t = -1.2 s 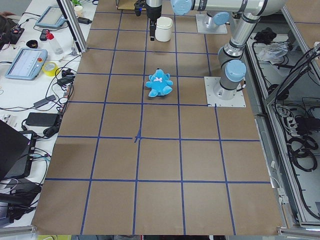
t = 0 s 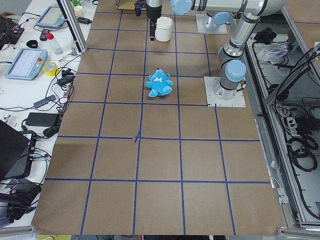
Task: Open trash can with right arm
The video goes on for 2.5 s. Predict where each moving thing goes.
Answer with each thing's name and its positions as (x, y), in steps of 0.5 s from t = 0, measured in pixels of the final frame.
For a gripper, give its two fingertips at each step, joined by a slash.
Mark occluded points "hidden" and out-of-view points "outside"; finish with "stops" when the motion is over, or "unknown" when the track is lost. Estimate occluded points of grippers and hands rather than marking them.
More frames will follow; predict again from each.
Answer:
right gripper: outside outside (163, 10)/(163, 10) (163, 19)/(163, 18) outside outside

